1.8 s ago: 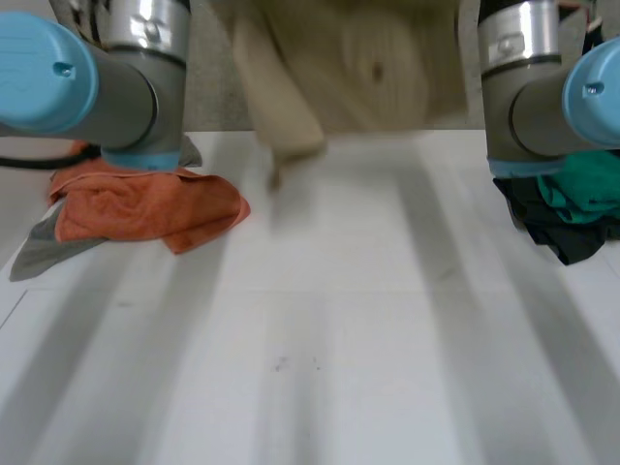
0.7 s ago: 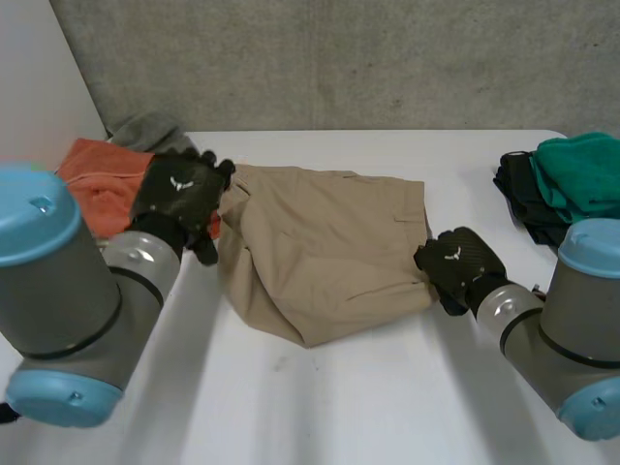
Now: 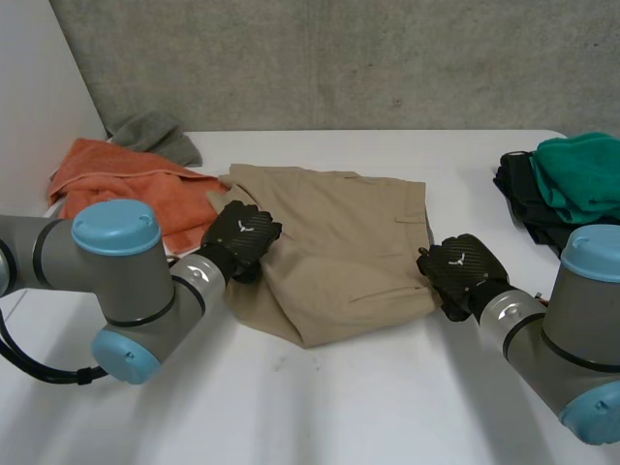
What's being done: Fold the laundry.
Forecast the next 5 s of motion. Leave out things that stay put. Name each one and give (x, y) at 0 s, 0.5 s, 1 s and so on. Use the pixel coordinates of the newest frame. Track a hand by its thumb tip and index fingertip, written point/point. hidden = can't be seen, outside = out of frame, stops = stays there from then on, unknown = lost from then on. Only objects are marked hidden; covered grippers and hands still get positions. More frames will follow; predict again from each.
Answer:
khaki shorts: (322, 250) (322, 256) (327, 256) (327, 255) (325, 253) (323, 252) (325, 300) (320, 320) (324, 206) (332, 98) (341, 251)
left robot hand: (256, 274)/(277, 233) (250, 252)/(275, 210) (235, 290)/(258, 244) (244, 302)/(261, 252) (261, 294)/(278, 249) (256, 269)/(273, 227) (214, 344)/(235, 299) (199, 344)/(215, 305) outside outside (186, 301)/(207, 253)
right robot hand: (440, 298)/(420, 264) (455, 288)/(436, 253) (455, 290)/(435, 256) (454, 295)/(435, 260) (453, 298)/(436, 263) (455, 295)/(437, 260) (474, 319)/(451, 288) (483, 320)/(459, 293) outside outside (470, 268)/(447, 233)

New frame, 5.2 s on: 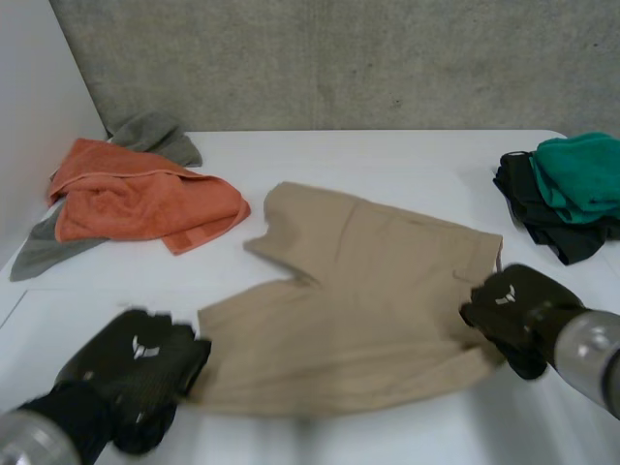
khaki shorts: (351, 310) (363, 289) (370, 260) (370, 260) (374, 257) (360, 254) (351, 271) (351, 273) (348, 273) (348, 273) (337, 255)
left robot hand: (176, 407)/(204, 357) (246, 242)/(265, 196) (287, 182)/(305, 119) (270, 241)/(293, 150) (262, 249)/(283, 154) (251, 252)/(270, 154) (284, 182)/(295, 79) (300, 294)/(319, 216) (301, 251)/(336, 163) (297, 251)/(365, 141) (305, 261)/(373, 153)
right robot hand: (492, 347)/(465, 315) (494, 291)/(474, 262) (463, 211)/(452, 174) (483, 321)/(464, 241) (437, 274)/(413, 221) (334, 269)/(308, 242) (387, 224)/(376, 129) (403, 287)/(387, 225) (417, 258)/(392, 180) (379, 347)/(350, 268) (367, 288)/(345, 234)

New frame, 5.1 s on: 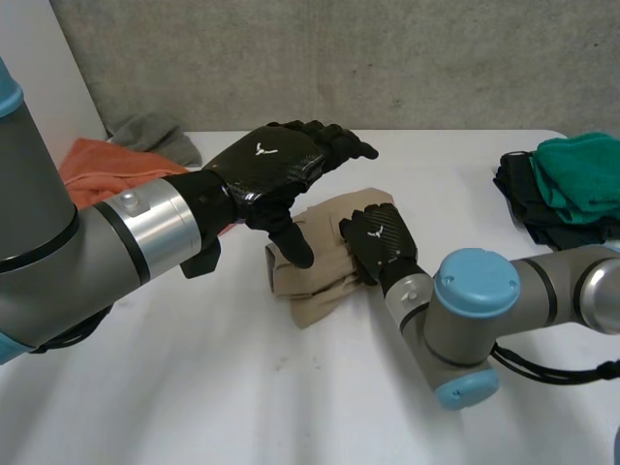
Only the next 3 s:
khaki shorts: (335, 251) (389, 138) (573, 122) (579, 166) stops
left robot hand: (307, 264)/(375, 155) (303, 256)/(371, 144) (304, 257)/(372, 145) (307, 263)/(374, 154) (280, 244)/(340, 138) (149, 169)/(165, 86) (140, 227)/(155, 176)
right robot hand: (364, 276)/(344, 227) (412, 121)/(402, 73) (603, 126)/(597, 83) (618, 184)/(607, 150) outside (426, 248)/(394, 155) (445, 315)/(411, 231)

